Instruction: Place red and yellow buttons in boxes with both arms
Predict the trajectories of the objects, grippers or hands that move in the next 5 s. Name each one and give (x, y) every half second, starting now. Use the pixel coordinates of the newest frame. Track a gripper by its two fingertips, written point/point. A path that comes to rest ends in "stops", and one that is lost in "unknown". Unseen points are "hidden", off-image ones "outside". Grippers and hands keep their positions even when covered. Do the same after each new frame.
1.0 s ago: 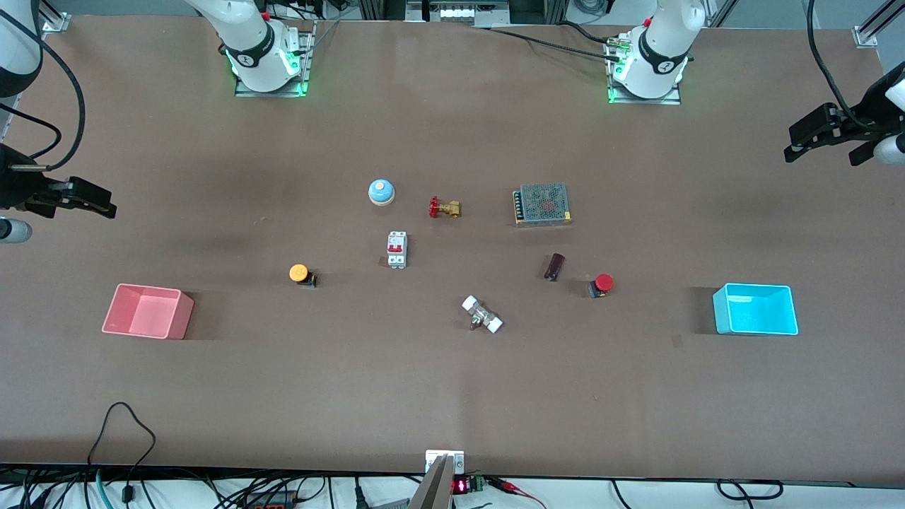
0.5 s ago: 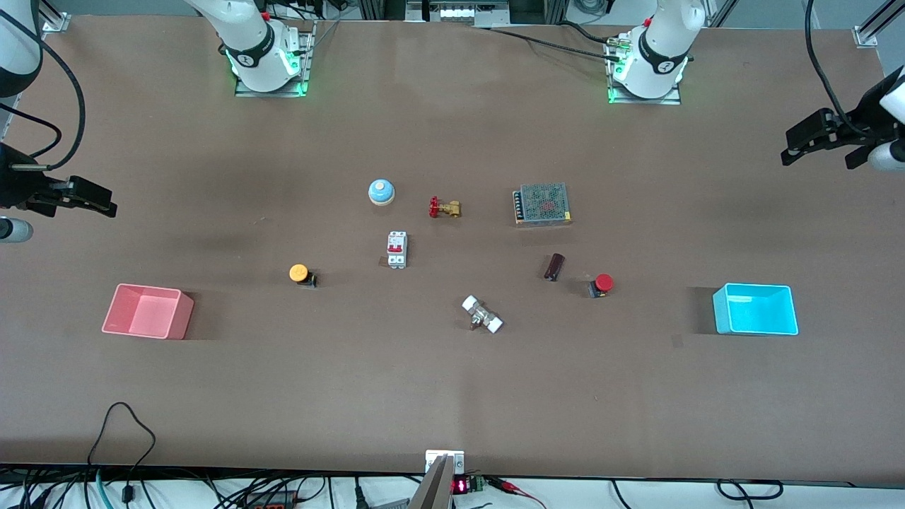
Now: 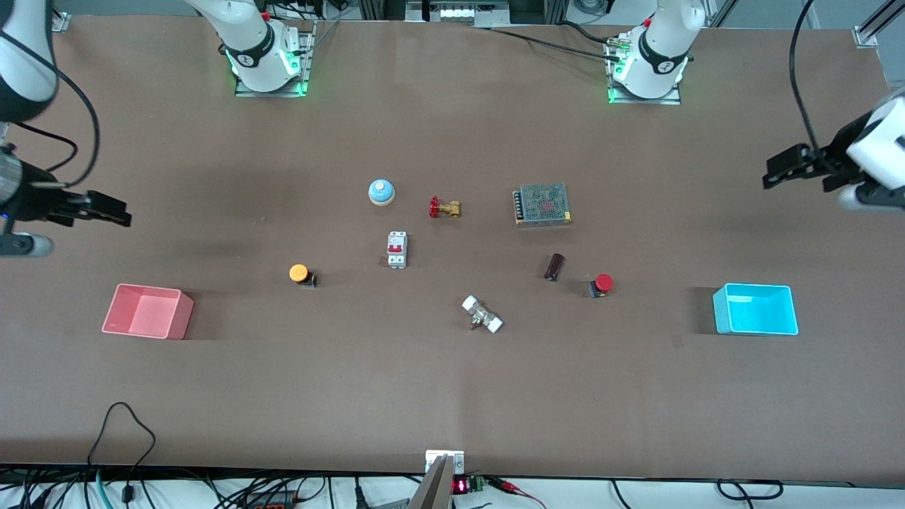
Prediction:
yellow button: (303, 276) (303, 276) (303, 276) (303, 276) (303, 276) (303, 276) (302, 276) (273, 286) (244, 295) (216, 305) (153, 306)
red button: (600, 286) (600, 286) (600, 286) (600, 286) (600, 286) (600, 286) (601, 286) (641, 291) (682, 297) (723, 302) (757, 302)
robot's left gripper: (765, 185)/(820, 188) (713, 236)/(761, 235) (640, 279)/(682, 272) (603, 293)/(641, 286) (588, 286)/(625, 280) (591, 285)/(615, 280) (594, 285)/(610, 282) (605, 291)/(622, 287) (655, 296)/(673, 292) (720, 300)/(739, 300) (764, 298)/(783, 299)
robot's right gripper: (76, 222)/(128, 222) (159, 256)/(205, 251) (228, 269)/(271, 264) (272, 276)/(311, 275) (283, 271)/(320, 272) (283, 271)/(320, 272) (282, 273)/(319, 275) (291, 274)/(313, 274) (294, 276)/(310, 277) (219, 301)/(236, 305) (141, 302)/(158, 305)

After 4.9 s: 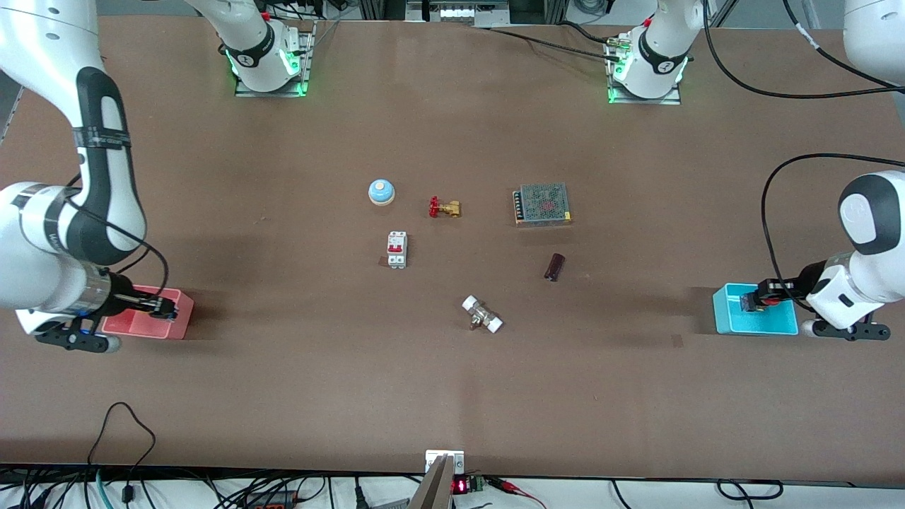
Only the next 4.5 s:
yellow button: (157, 307) (142, 303) (139, 304) (140, 306) stops
robot's left gripper: (757, 297)/(776, 298) (770, 305)/(788, 306) (757, 309)/(774, 310) (752, 310)/(773, 312) (746, 315)/(782, 319) (732, 316)/(776, 320) (732, 284)/(782, 287) (745, 229)/(802, 232) (771, 183)/(833, 185) (787, 175)/(849, 176)
robot's right gripper: (153, 304)/(170, 307) (136, 298)/(153, 302) (134, 298)/(151, 302) (138, 301)/(154, 304) (140, 304)/(156, 307) (134, 306)/(164, 313) (118, 306)/(157, 315) (86, 282)/(130, 289) (84, 242)/(134, 244) (34, 191)/(90, 194)

